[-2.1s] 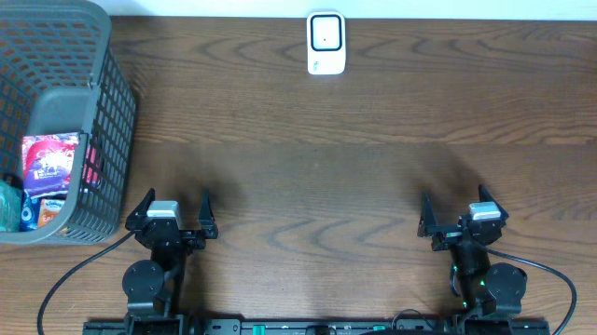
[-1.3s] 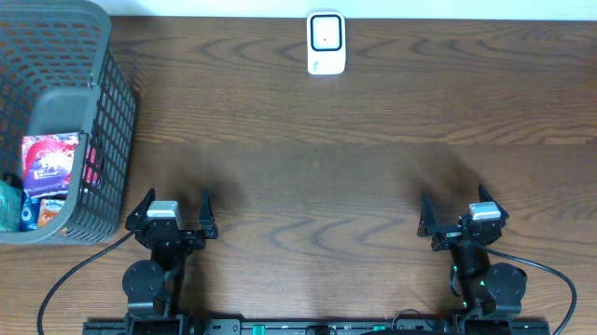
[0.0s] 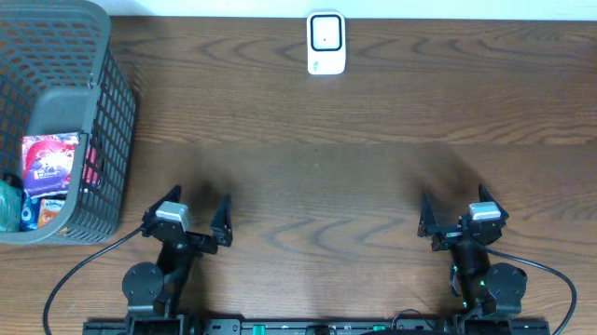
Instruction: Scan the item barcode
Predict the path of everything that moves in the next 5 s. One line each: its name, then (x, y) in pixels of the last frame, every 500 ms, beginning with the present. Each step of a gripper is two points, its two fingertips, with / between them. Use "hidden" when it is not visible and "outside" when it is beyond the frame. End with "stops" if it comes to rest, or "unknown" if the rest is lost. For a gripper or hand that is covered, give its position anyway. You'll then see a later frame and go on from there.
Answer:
left gripper: (178, 185)/(229, 195) (173, 166)/(230, 192) (172, 124)/(229, 151) (104, 63)/(182, 83) (2, 52)/(47, 67) (10, 80)/(37, 94) (26, 112)/(58, 126) (39, 134)/(72, 145) (44, 140)/(74, 148) (34, 137)/(62, 144) (6, 93)/(26, 106)

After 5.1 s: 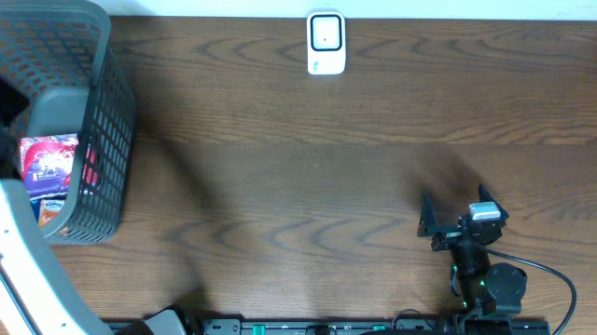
purple and pink packet: (55, 167) (55, 167) (55, 167) (55, 167) (35, 140) (9, 107) (65, 187) (65, 187) (65, 187) (65, 187) (59, 177)
left gripper: (0, 84)/(19, 99) (29, 108)/(65, 115) (41, 142)/(74, 148) (50, 156)/(70, 159) (32, 134)/(48, 139) (7, 104)/(22, 114) (10, 102)/(57, 113) (6, 95)/(48, 104) (17, 127)/(50, 135) (47, 159)/(70, 164) (49, 157)/(63, 159)

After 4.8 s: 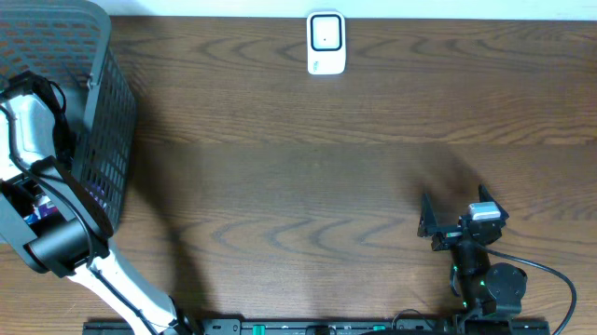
purple and pink packet: (65, 187) (49, 163) (64, 77) (147, 43) (296, 87) (342, 140) stops
left gripper: (53, 166)/(68, 167) (42, 144)/(56, 147) (50, 75)/(66, 83) (132, 43)/(146, 56) (290, 72)/(293, 89) (343, 119)/(341, 136) (244, 39)/(243, 67) (0, 93)/(19, 106) (34, 153)/(56, 160) (45, 177)/(67, 179) (45, 195)/(64, 199)

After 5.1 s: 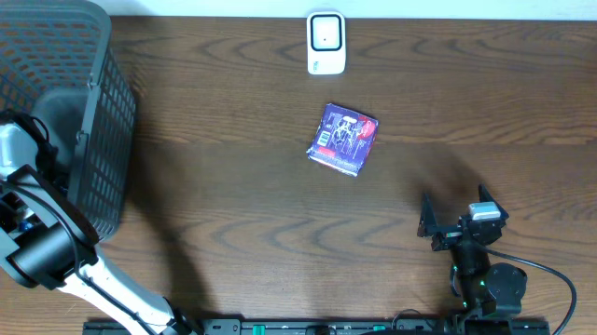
small orange packet: hidden hidden hidden (257, 95) (290, 144) (290, 156) stops
left gripper: (45, 199)/(63, 203) (27, 150)/(49, 155) (60, 103)/(79, 114) (256, 85)/(257, 109) (294, 132)/(294, 153) (300, 140)/(305, 161) (299, 124)/(313, 151) (233, 81)/(235, 112) (43, 111)/(69, 126) (31, 150)/(59, 155) (34, 161)/(64, 160)

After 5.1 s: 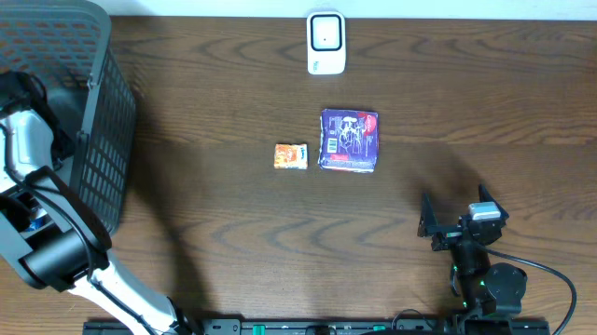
small orange packet: (290, 156) (290, 156) (290, 156) (290, 156) (290, 156) (290, 156) (290, 156) (290, 156) (285, 156) (278, 156) (275, 156)
blue Oreo pack: (35, 188) (35, 188) (42, 182) (41, 140) (88, 101) (172, 81) (276, 118) (311, 146) (313, 153) stops
left gripper: (34, 162)/(63, 160) (26, 174)/(53, 173) (32, 179)/(53, 174) (31, 143)/(46, 132) (81, 103)/(88, 104) (172, 79)/(166, 100) (280, 106)/(278, 127) (306, 135)/(319, 141) (204, 120)/(229, 126) (74, 94)/(109, 105) (17, 114)/(55, 125)

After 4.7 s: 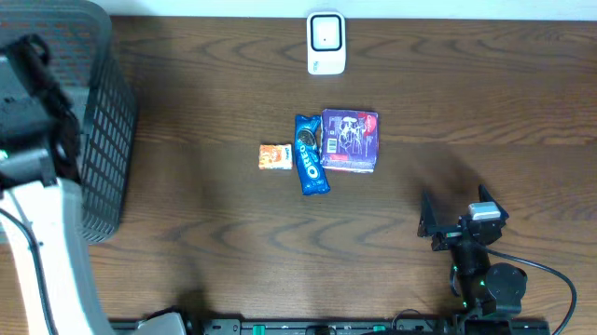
teal packet: hidden hidden hidden hidden hidden hidden (8, 204) (15, 202) (33, 195) (42, 189) (48, 174)
left gripper: (22, 84)/(62, 97) (14, 135)/(50, 143) (12, 174)/(47, 177) (10, 186)/(44, 186) (14, 193)/(49, 190) (11, 184)/(46, 182) (2, 187)/(29, 187) (6, 196)/(30, 195) (21, 195)/(45, 194) (35, 188)/(59, 183) (39, 174)/(62, 167)

